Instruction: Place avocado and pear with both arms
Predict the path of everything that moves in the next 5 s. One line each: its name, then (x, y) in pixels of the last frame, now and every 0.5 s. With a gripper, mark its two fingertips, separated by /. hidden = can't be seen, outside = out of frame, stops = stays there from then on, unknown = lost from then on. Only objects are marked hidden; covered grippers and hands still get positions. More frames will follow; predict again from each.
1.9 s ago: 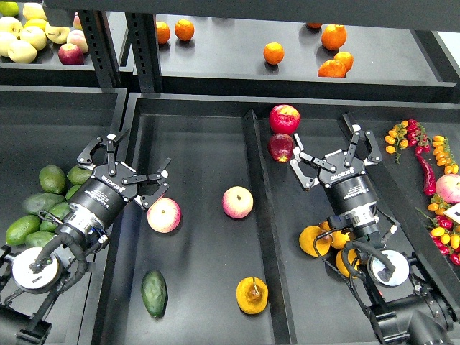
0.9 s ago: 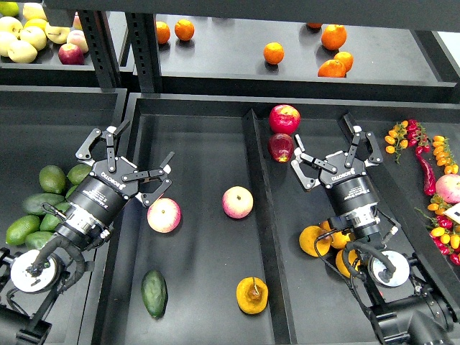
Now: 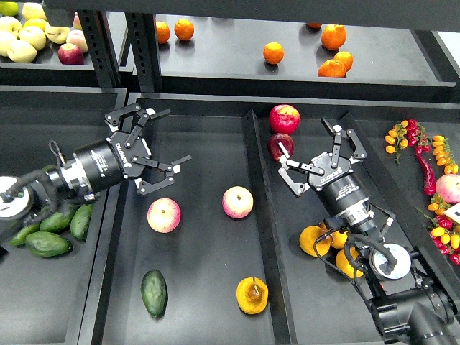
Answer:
dark green avocado: (154, 293) (154, 293) (154, 293) (154, 293) (154, 293) (154, 293) (154, 293) (154, 293) (151, 293) (157, 240) (100, 213)
robot's left gripper: (170, 117)/(185, 160) (184, 205)/(163, 241) (172, 252)/(140, 276) (175, 261)/(142, 280) (162, 271)/(129, 289) (163, 272)/(130, 290) (162, 271)/(130, 289) (159, 278)/(135, 292) (150, 278)/(136, 285) (163, 222)/(152, 228) (83, 197)/(72, 206)
robot's right gripper: (322, 125)/(283, 146) (344, 122)/(303, 139) (349, 125)/(309, 141) (350, 127)/(310, 143) (350, 128)/(310, 144) (350, 128)/(310, 144) (354, 127)/(314, 143) (357, 127)/(316, 142) (361, 127)/(319, 141) stops

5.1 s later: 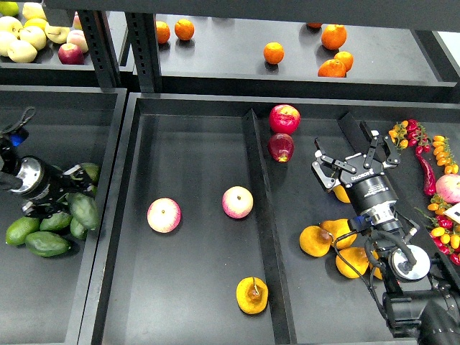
dark green avocado: (83, 210) (40, 241) (41, 251) (52, 279) (57, 263) stops
robot's left gripper: (63, 203)/(51, 213) (38, 227)/(25, 240) (44, 231)/(23, 252) (49, 228)/(21, 260) (65, 214)/(44, 249) (91, 198)/(88, 235) (93, 201)/(87, 238) (97, 199)/(91, 236) (133, 170)/(126, 207) (162, 83)/(182, 124) (125, 85)/(159, 117)
robot's right gripper: (359, 130)/(319, 144) (356, 130)/(315, 145) (355, 131)/(315, 145) (345, 136)/(306, 152) (327, 138)/(301, 172) (310, 146)/(295, 186) (323, 107)/(287, 136) (382, 93)/(336, 104) (384, 97)/(338, 107) stops

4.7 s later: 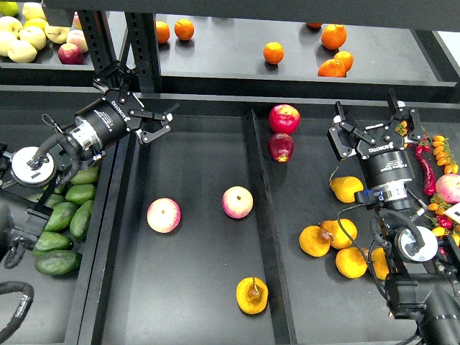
robot's left gripper: (147, 66)/(177, 103) (119, 99)/(154, 131) (110, 127)/(147, 158) (95, 131)/(135, 159) (97, 131)/(137, 159) (105, 134)/(144, 163) (108, 135)/(147, 163) stops
robot's right gripper: (384, 99)/(338, 109) (383, 100)/(337, 110) (379, 104)/(334, 115) (304, 118)/(271, 149) (297, 145)/(294, 188) (263, 226)/(280, 263) (260, 256)/(285, 285) (254, 258)/(278, 286) (249, 263)/(273, 291) (246, 276)/(260, 293) (260, 278)/(262, 281)

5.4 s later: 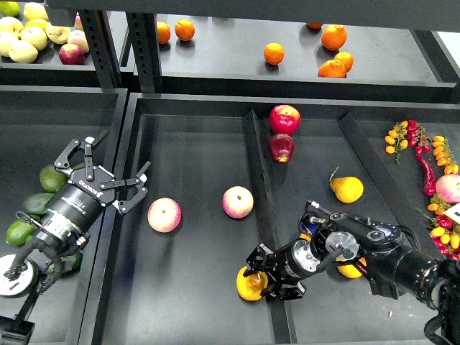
yellow pear: (252, 283) (270, 254) (312, 242) (318, 259) (314, 277) (311, 291) stops
robot's left gripper: (112, 136)/(150, 166) (112, 136)/(150, 165) (113, 136)/(150, 165) (113, 137)/(151, 166) (113, 136)/(151, 166) (114, 137)/(152, 167) (117, 141)/(154, 171) (117, 140)/(154, 170) (114, 135)/(153, 165) (111, 140)/(149, 169) (104, 149)/(143, 177)
robot's right gripper: (250, 257)/(252, 260) (273, 213)/(274, 216) (334, 240)/(336, 243) (324, 275)/(326, 280) (323, 283)/(330, 300) (332, 259)/(345, 297) (344, 210)/(344, 250) (354, 139)/(331, 173) (318, 94)/(281, 116) (337, 122)/(297, 137) (337, 159)/(297, 173)

